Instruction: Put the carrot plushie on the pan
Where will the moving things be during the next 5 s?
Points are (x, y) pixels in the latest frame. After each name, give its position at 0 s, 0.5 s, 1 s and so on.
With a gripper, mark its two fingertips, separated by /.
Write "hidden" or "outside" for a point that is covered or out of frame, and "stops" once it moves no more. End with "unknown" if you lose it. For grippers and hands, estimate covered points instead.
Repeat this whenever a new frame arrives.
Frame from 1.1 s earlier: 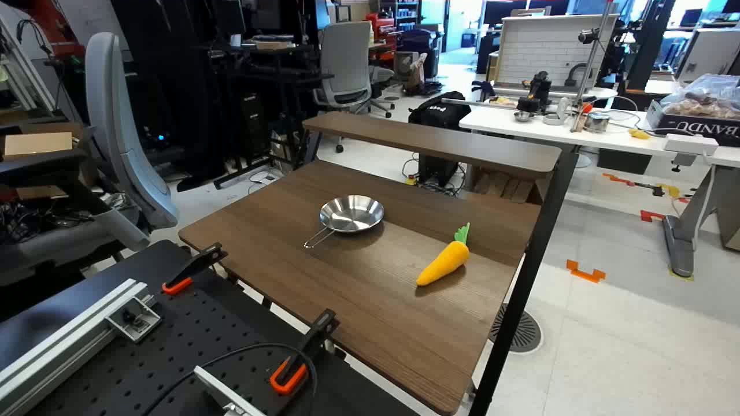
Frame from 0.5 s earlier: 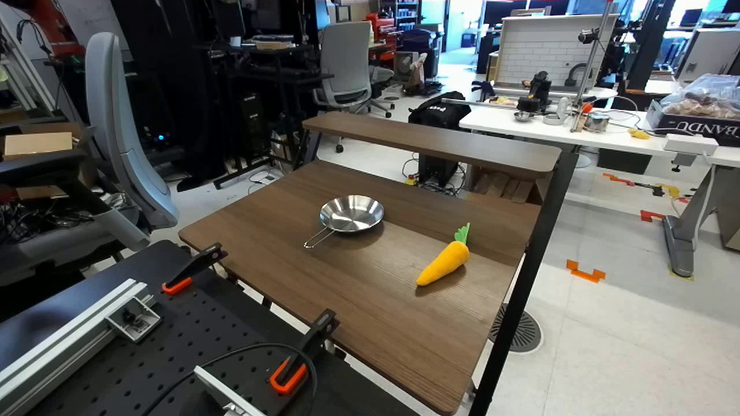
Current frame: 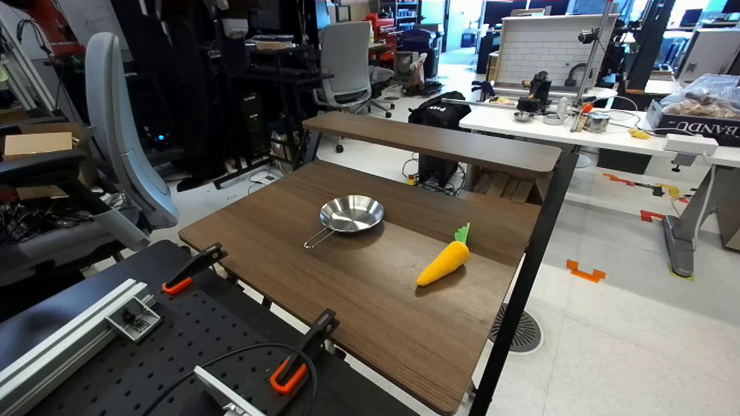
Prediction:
orange carrot plushie: (446, 260) (446, 260) (446, 260) (446, 260) (446, 260) (446, 260) (447, 261) (454, 265) (456, 254) (416, 219) (369, 202)
gripper: (238, 67)/(192, 63) (292, 126)/(246, 116) (356, 186)/(310, 170) (399, 231)/(359, 207) (436, 242)/(397, 219) (469, 254)/(428, 231) (480, 278)/(440, 252) (468, 285)/(450, 273) (461, 267)/(456, 264) (420, 226)/(415, 223) (370, 204)/(366, 202)

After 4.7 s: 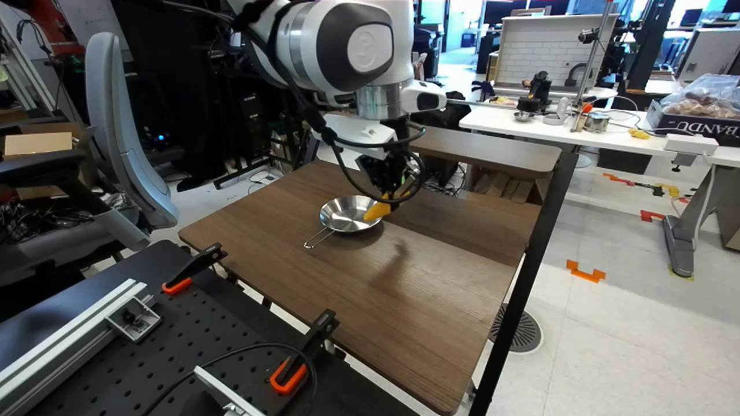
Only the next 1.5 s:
orange carrot plushie: (388, 203) (352, 201) (350, 208) (350, 215)
gripper: (393, 210)/(389, 208) (358, 205)/(354, 203) (354, 208)/(340, 203) (363, 205)/(329, 193)

